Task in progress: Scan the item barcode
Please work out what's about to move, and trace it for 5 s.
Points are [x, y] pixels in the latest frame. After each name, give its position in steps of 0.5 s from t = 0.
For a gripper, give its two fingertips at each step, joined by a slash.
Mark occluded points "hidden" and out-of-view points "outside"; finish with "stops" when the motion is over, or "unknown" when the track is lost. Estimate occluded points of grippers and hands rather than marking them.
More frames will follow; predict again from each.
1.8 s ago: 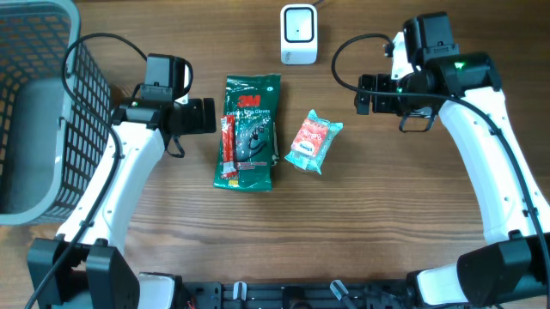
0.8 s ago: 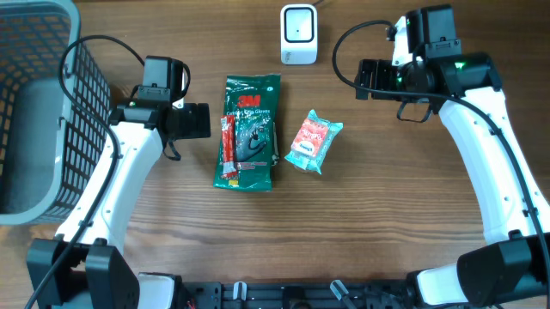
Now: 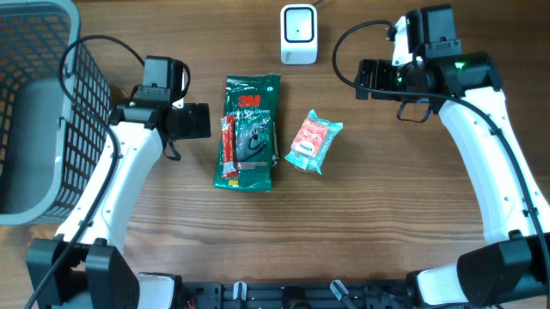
small red tissue pack: [309, 138] [309, 138] [309, 138] [309, 138] [309, 138] [305, 139] [303, 140] [306, 141] [321, 130] [356, 142] [376, 167]
robot's right gripper: [356, 82]/[400, 85] [356, 82]/[400, 85] [354, 76]/[397, 79] [362, 89]/[363, 89] [339, 122]/[358, 124] [314, 142]/[328, 144] [310, 139]/[323, 142] [316, 143]/[317, 143] [332, 132]/[332, 132] [369, 143]/[370, 143] [364, 153]/[390, 156]

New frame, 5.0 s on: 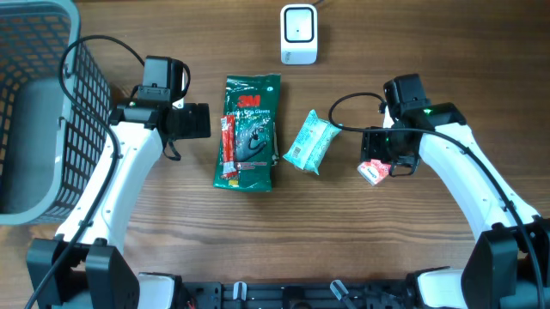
light teal wipes packet: [311, 142] [311, 142] [312, 140] [330, 122] [357, 114] [357, 133] stops
robot's right gripper: [364, 153]/[390, 156] [327, 130]/[348, 135] [317, 145]/[323, 146] [339, 119]/[340, 120] [357, 122]/[358, 122] [347, 126]/[371, 133] [348, 117]/[375, 123] [345, 124]/[371, 129] [337, 130]/[363, 133] [298, 144]/[337, 136] [294, 146]/[335, 138]

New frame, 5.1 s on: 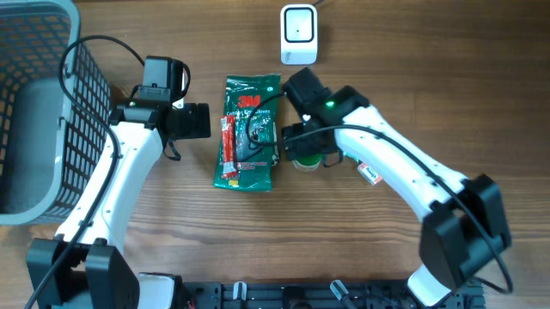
small jar with green lid: [308, 153] [311, 155] [319, 160] [318, 160] [317, 160] [316, 160] stops
robot's right gripper: [291, 150]/[332, 143] [298, 157]/[326, 153] [306, 166]/[343, 147] [287, 147]/[322, 145] [297, 141]/[333, 164] [301, 141]/[327, 173] [304, 145]/[326, 175] [296, 151]/[324, 159] [298, 162]/[332, 139] [290, 138]/[333, 144] [294, 148]/[333, 159]

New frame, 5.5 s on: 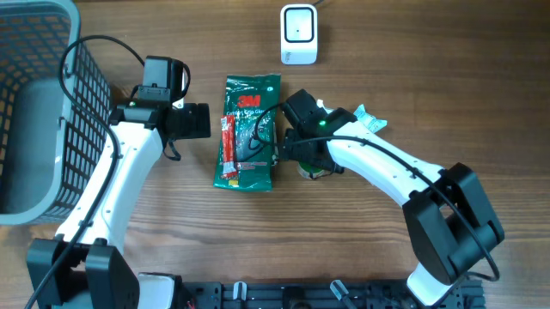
small jar with green lid: [312, 160] [309, 159] [308, 159] [308, 159] [309, 159] [310, 156] [316, 138] [315, 121] [317, 99] hidden hidden
robot's right gripper: [290, 152]/[328, 161] [294, 152]/[322, 151] [289, 157]/[329, 152] [291, 160]/[326, 157] [292, 163]/[326, 159] [296, 157]/[319, 156] [322, 127]/[342, 138] [306, 107]/[312, 131] [306, 91]/[316, 110] [327, 18]/[347, 28] outside

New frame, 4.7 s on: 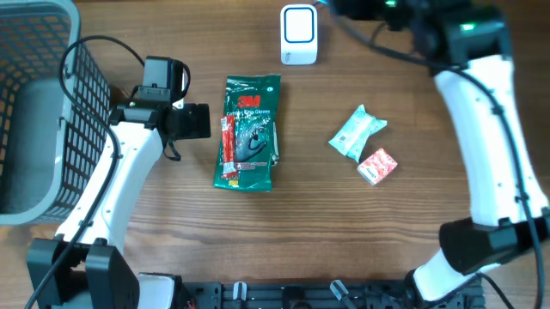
robot's right gripper: outside outside outside [291, 1]/outside outside [433, 102]/[460, 112] [424, 106]/[463, 121] [432, 83]/[462, 96] [381, 113]/[396, 119] [358, 127]/[367, 130] [355, 129]/[361, 131]

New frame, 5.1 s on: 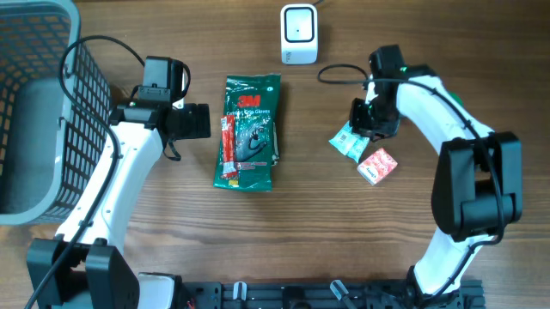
light teal wipes packet: [357, 133] [357, 133] [357, 133] [357, 133] [357, 133] [357, 133] [357, 133] [356, 130] [348, 118] stops
robot's right gripper: [353, 132]/[360, 134] [342, 118]/[356, 122] [345, 135]/[346, 136] [338, 138]/[342, 139] [354, 123]/[375, 129] [360, 134]/[373, 140] [358, 128]/[373, 134] [362, 130]/[366, 132] [355, 101]/[356, 102] [352, 116]/[353, 116] [353, 120]/[353, 120]

